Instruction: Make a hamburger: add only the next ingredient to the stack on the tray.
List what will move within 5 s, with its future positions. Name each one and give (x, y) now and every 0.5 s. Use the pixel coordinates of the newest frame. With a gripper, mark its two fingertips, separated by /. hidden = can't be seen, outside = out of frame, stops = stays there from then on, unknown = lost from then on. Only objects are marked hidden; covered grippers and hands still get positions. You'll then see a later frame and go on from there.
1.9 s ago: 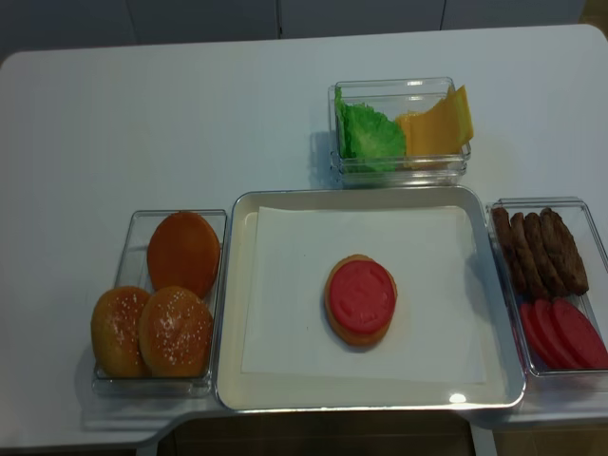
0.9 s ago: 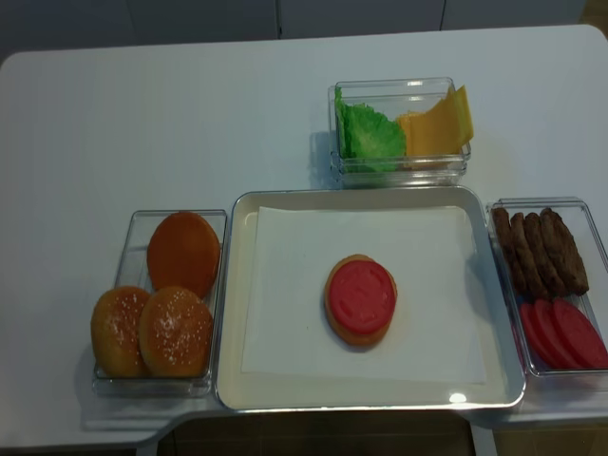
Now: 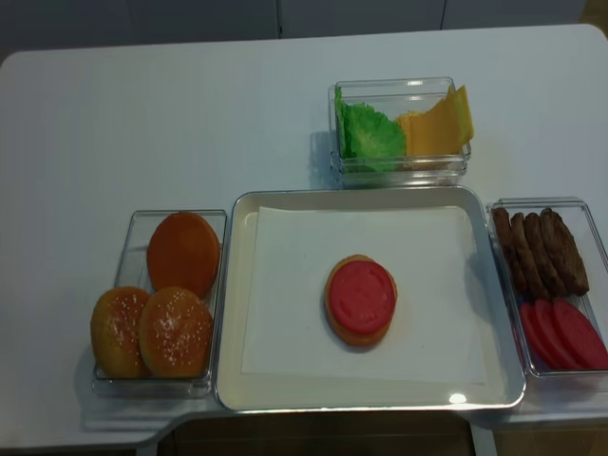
brown burger patty: (510, 251) (510, 251) (510, 251) (510, 251) (510, 251) (510, 251) (511, 251) (511, 251) (512, 245) (508, 232) (500, 220)
black robot gripper: outside outside outside (530, 206)/(573, 197) (493, 231)/(536, 222) (481, 243)/(522, 233) (490, 242)/(515, 236) (497, 240)/(511, 237) (500, 233)/(514, 229) (500, 217)/(516, 214) (496, 204)/(513, 201)

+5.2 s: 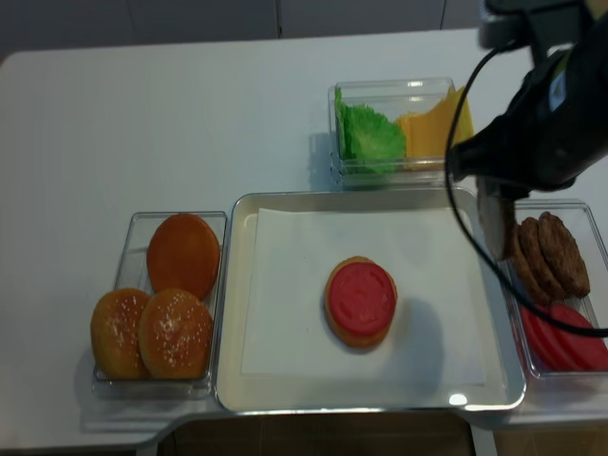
brown burger patty: (497, 217) (424, 235) (381, 256) (379, 265) (381, 264) (378, 265) (376, 266) (374, 270) (371, 276) (367, 282) (362, 289)
black robot gripper: (494, 199)/(512, 197) (417, 229)/(434, 224) (367, 259)/(384, 253) (361, 273)/(378, 264) (362, 272)/(379, 263) (359, 274)/(376, 265) (356, 276)/(374, 266) (351, 281)/(375, 267) (344, 287)/(378, 269) (351, 275)/(389, 256) (370, 247)/(409, 230)

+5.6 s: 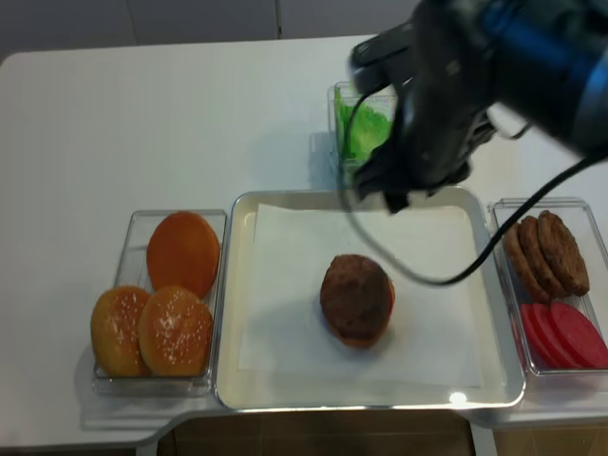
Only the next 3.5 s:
black robot gripper: (394, 212)/(435, 197) (509, 191)/(552, 184) (554, 221)/(599, 219) outside outside outside outside outside

